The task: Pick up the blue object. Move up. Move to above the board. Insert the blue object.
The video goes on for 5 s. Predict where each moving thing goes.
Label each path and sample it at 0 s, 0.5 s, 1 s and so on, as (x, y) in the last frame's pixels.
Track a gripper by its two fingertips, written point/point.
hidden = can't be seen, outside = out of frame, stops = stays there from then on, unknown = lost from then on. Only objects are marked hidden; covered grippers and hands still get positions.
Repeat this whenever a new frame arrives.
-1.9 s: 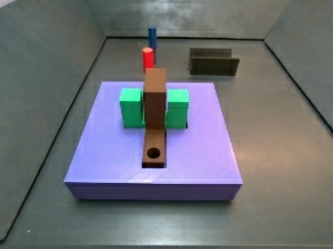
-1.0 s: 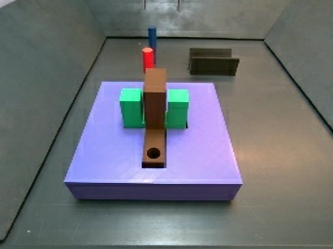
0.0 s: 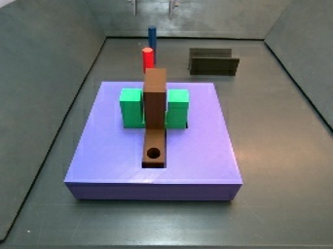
blue peg: (152, 44) (152, 44) (152, 44) (152, 44) (154, 44) (155, 43) (155, 41) (155, 39) (154, 18) (153, 2) hidden
gripper: (169, 17)/(136, 14) (169, 28)/(138, 26) (170, 37)/(139, 34) (169, 40)/(139, 38) (164, 40)/(145, 38) (162, 38)/(148, 37) (162, 37)/(148, 36) (163, 36)/(149, 35) (162, 16)/(148, 16) outside outside

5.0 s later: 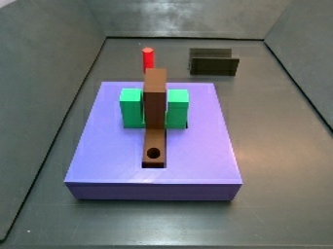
blue peg: hidden hidden hidden hidden (153, 2) (152, 5) (151, 8) (150, 12) (148, 45) (147, 83) (148, 106)
gripper: outside outside outside outside outside outside outside outside (167, 25)/(126, 24) (165, 80)/(130, 78) (162, 113)/(131, 108)

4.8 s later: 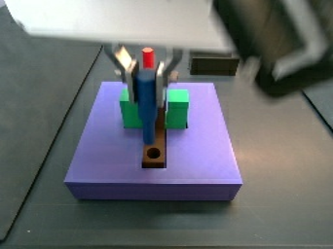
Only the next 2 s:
blue peg: (147, 103) (149, 110) (152, 117) (153, 126) (154, 135)
gripper: (163, 103)/(131, 99) (162, 118)/(132, 113) (165, 118)/(134, 113) (171, 125)/(141, 119) (169, 136)/(141, 130)

